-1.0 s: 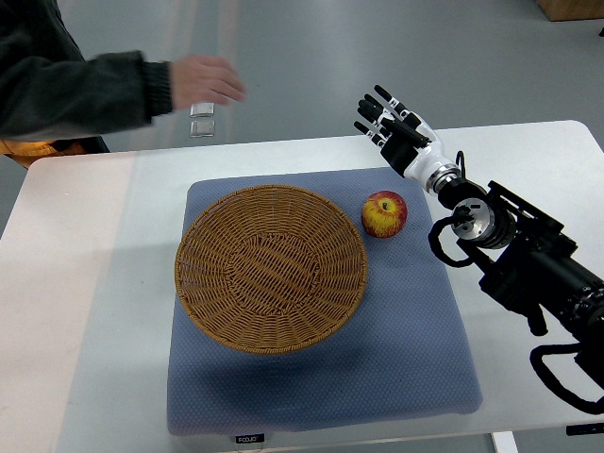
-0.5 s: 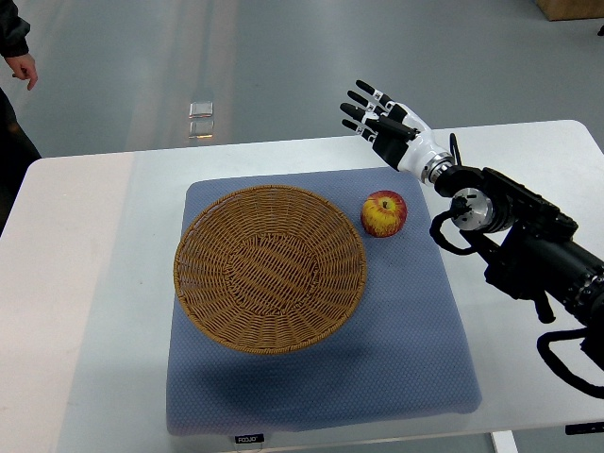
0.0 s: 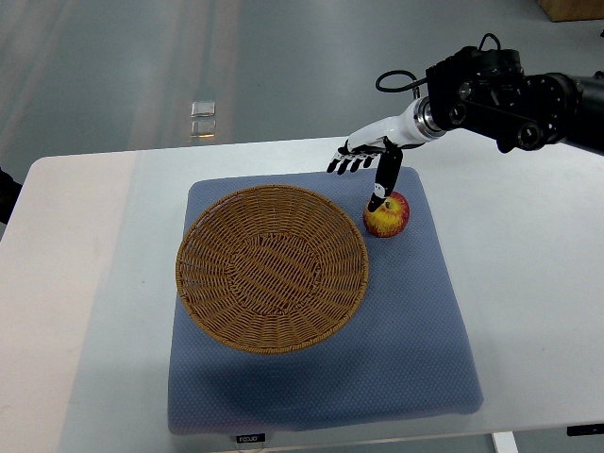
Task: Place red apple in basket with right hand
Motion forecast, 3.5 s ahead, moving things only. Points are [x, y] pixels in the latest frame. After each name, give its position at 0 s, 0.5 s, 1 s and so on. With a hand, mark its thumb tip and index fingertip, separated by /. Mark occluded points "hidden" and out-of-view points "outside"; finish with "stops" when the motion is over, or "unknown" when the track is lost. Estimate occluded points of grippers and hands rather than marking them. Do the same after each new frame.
red-yellow apple: [384, 214] [384, 214] [385, 217] [360, 225] [317, 237] [275, 249] [268, 257] [270, 263]
black and white robot hand: [372, 209]/[329, 171] [402, 221]/[360, 185] [400, 228]/[366, 198] [375, 238]/[342, 210] [334, 250]/[299, 221] [294, 262]/[255, 233] [274, 241]/[229, 203] [260, 213]/[209, 164]

